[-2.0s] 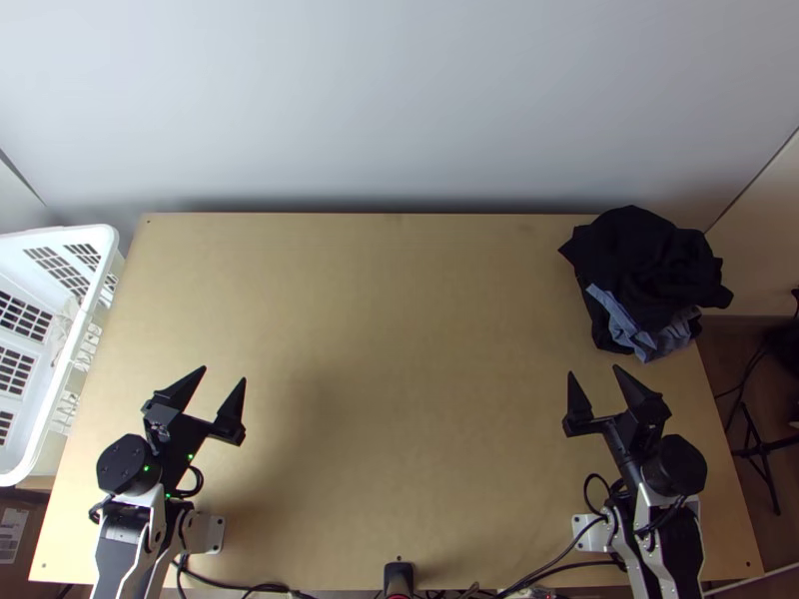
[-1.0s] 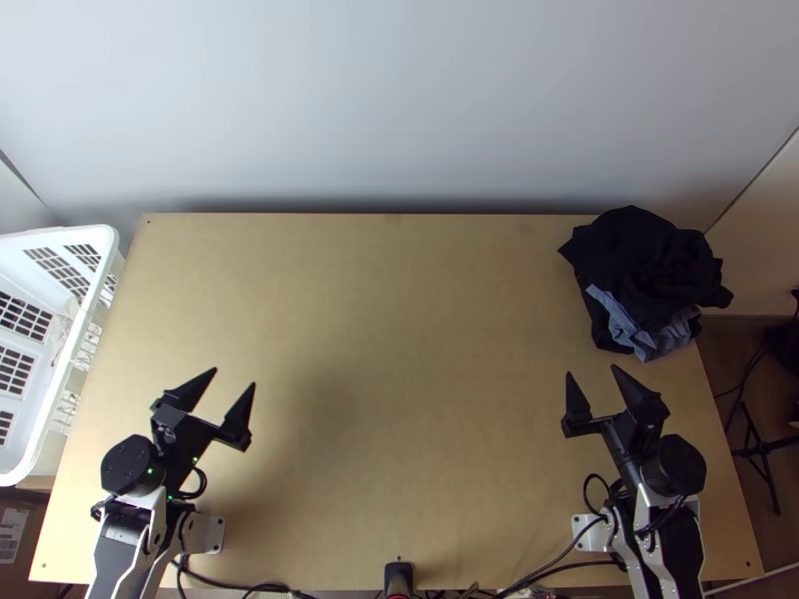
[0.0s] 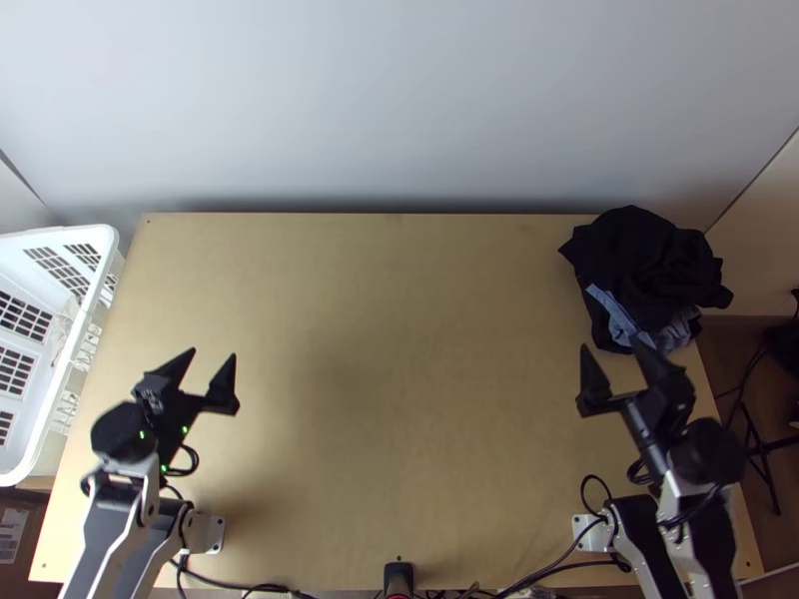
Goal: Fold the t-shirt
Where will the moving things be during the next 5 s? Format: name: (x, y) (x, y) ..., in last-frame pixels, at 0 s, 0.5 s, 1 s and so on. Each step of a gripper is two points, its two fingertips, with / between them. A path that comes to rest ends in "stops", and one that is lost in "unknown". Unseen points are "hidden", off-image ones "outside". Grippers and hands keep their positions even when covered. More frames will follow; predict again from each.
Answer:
cream t-shirt: (65, 337) hidden hidden (65, 337) (65, 337) (65, 337) (65, 337) (65, 337) (65, 337) (63, 337) (47, 339)
robot's left gripper: (196, 348)/(238, 356) (152, 264)/(200, 262) (147, 189)/(195, 183) (160, 192)/(204, 185) (81, 222)/(126, 207) (7, 273)/(48, 252) outside/(27, 283) (13, 338)/(47, 319) (40, 358)/(74, 342) (67, 384)/(90, 374) (35, 337)/(35, 337)
robot's right gripper: (578, 343)/(629, 334) (578, 266)/(634, 256) (527, 206)/(580, 199) (512, 193)/(562, 189) (473, 205)/(520, 195) (425, 210)/(470, 193) (416, 233)/(461, 214) (416, 240)/(461, 220) (410, 247)/(454, 227) stops

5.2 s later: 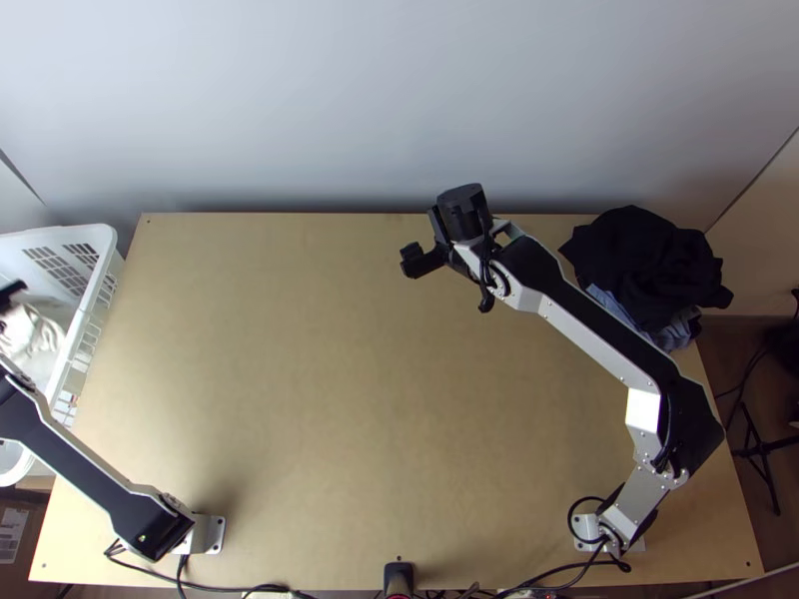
cream t-shirt: (36, 341) (37, 285) (102, 255) (247, 276) (330, 336) (361, 353) (385, 358) (389, 357) (380, 353) (371, 349) (374, 347)
robot's left gripper: (3, 307)/(4, 307) outside (79, 206)/(80, 205) (223, 227)/(224, 227) (357, 313)/(358, 313) (417, 353)/(418, 354) (464, 348)/(475, 350) (449, 297)/(490, 301) (391, 297)/(432, 305) (387, 294)/(427, 288) (424, 285)/(458, 266)
robot's right gripper: (406, 247)/(450, 225) (418, 233)/(463, 214) (457, 234)/(504, 219) (505, 260)/(554, 250) (540, 298)/(588, 293) (566, 295)/(615, 296) (590, 291)/(640, 298) (581, 305)/(627, 313) (543, 321)/(586, 323) (517, 339)/(558, 337) (515, 346)/(555, 342)

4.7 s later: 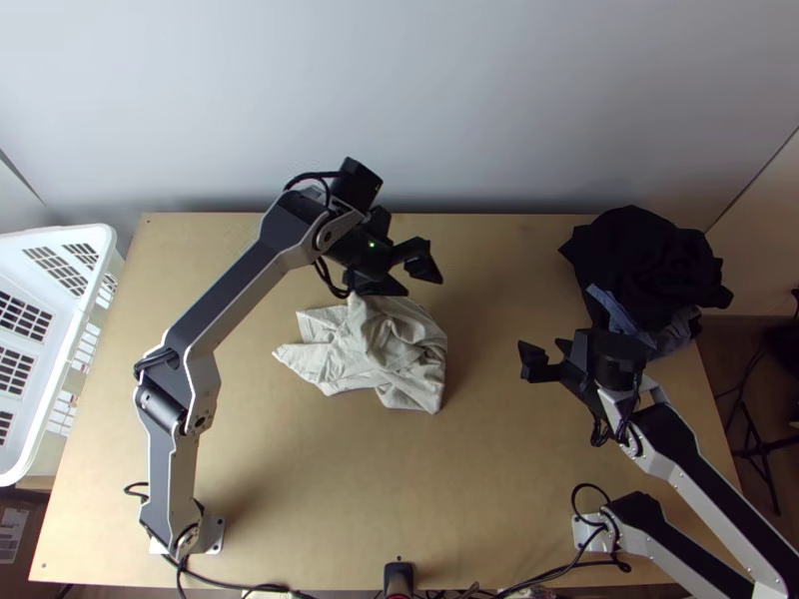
robot's left gripper: (405, 295)/(443, 283) (425, 269)/(456, 244) (436, 246)/(445, 239) (406, 234)/(406, 234) (292, 284)/(292, 284) (257, 353)/(257, 353) (244, 372)/(244, 372) (240, 379)/(240, 379) (236, 382)/(236, 382) stops
robot's right gripper: (515, 342)/(555, 340) (515, 347)/(556, 342) (516, 351)/(557, 346) (517, 354)/(558, 348) (494, 357)/(534, 348) (444, 363)/(481, 348) (398, 379)/(435, 360) (378, 374)/(414, 356) (386, 374)/(422, 356) (392, 365)/(417, 353) (408, 360)/(411, 359)

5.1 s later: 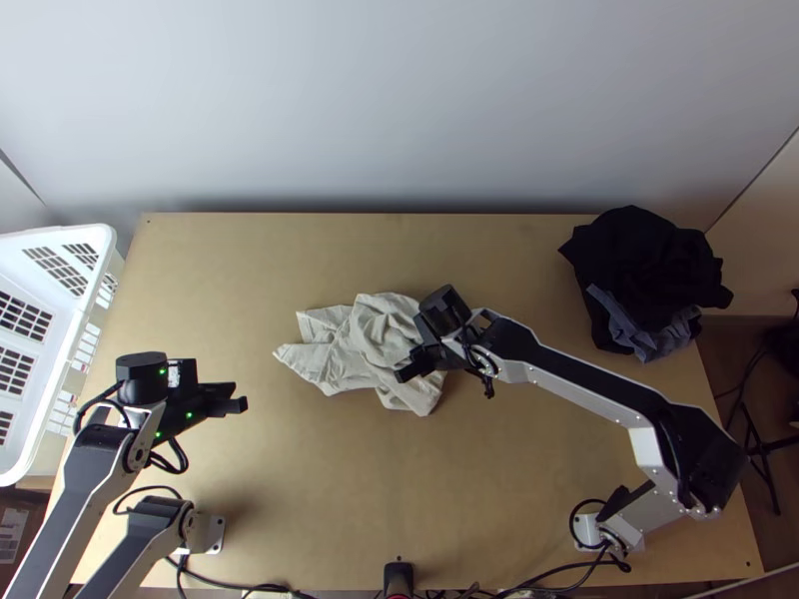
cream t-shirt: (375, 351) (375, 325) (376, 299) (384, 281) (400, 277) (409, 278) (422, 279) (424, 278) (406, 269) (401, 264) (419, 279)
robot's left gripper: (234, 387)/(234, 387) (239, 385)/(239, 385) (272, 389)/(272, 389) (344, 376)/(344, 376) (392, 364)/(400, 370) (390, 361)/(420, 384) (406, 361)/(432, 380) (410, 362)/(410, 362) (310, 337)/(310, 337) (211, 317)/(211, 317) (269, 343)/(279, 339)
robot's right gripper: (410, 358)/(411, 357) (410, 310)/(411, 310) (409, 182)/(409, 182) (430, 150)/(431, 150) (454, 150)/(454, 150) (468, 144)/(469, 144) (477, 142)/(478, 142) (483, 141)/(484, 141) (491, 133)/(492, 133) (521, 122)/(522, 122) (513, 142)/(514, 142)

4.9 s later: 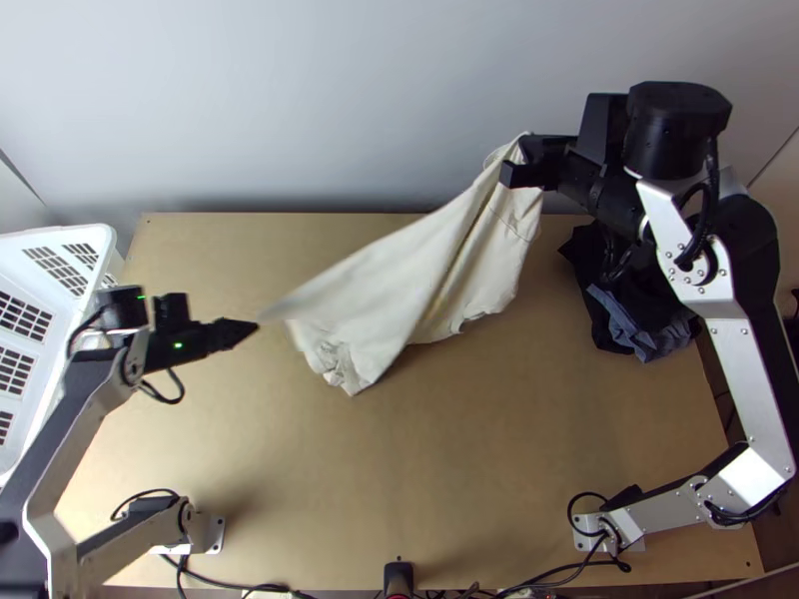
cream t-shirt: (416, 276) (431, 289) stops
robot's left gripper: (250, 330)/(258, 328) (298, 357)/(311, 353) (304, 325)/(321, 318) (323, 319)/(341, 312) (338, 306)/(343, 303) (329, 286)/(329, 286) (315, 293)/(315, 292) (332, 332)/(345, 320) (311, 323)/(324, 312) (311, 327)/(326, 317) (331, 317)/(346, 307)
robot's right gripper: (517, 137)/(518, 137) (504, 154)/(505, 154) (505, 155)/(506, 155) (511, 154)/(511, 154) (511, 162)/(512, 162) (515, 166)/(515, 166) (521, 165)/(522, 165) (529, 166)/(530, 166) (531, 166)/(532, 166) (528, 164)/(529, 164) (526, 170)/(527, 170)

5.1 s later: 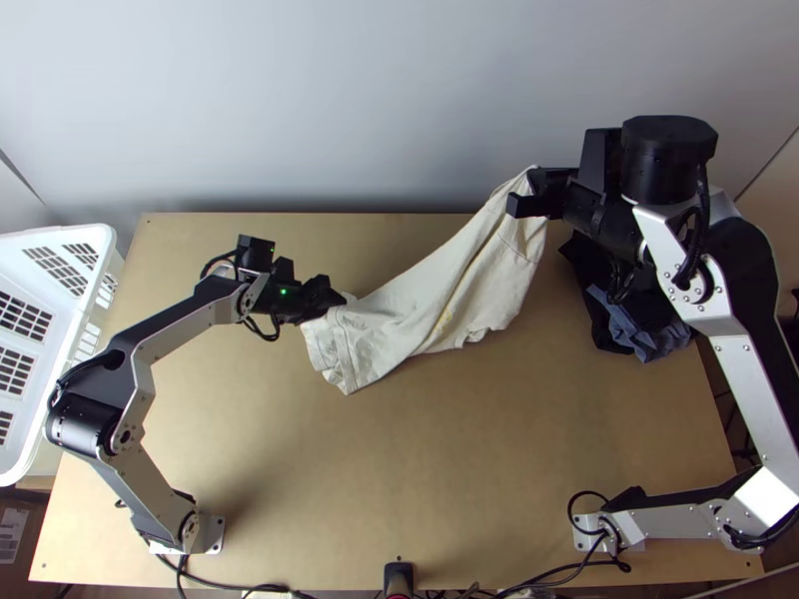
cream t-shirt: (434, 295) (427, 292) (409, 260) (437, 220) (422, 439) (439, 431) (390, 427) (390, 392) (397, 341) (393, 349) (393, 361)
robot's left gripper: (333, 312)/(345, 303) (319, 286)/(319, 286) (237, 237)/(237, 237) (86, 218)/(86, 218) (59, 368)/(59, 368) (146, 356)/(146, 356) (186, 334)/(186, 334) (227, 274)/(227, 274) (248, 234)/(248, 234) (252, 247)/(252, 247) (248, 256)/(248, 256)
robot's right gripper: (525, 171)/(526, 171) (524, 172)/(525, 172) (562, 136)/(563, 136) outside outside (676, 307)/(676, 307) (535, 298)/(535, 298) (509, 240)/(509, 240) (503, 200)/(504, 200) (497, 223)/(497, 223) (488, 287)/(488, 287)

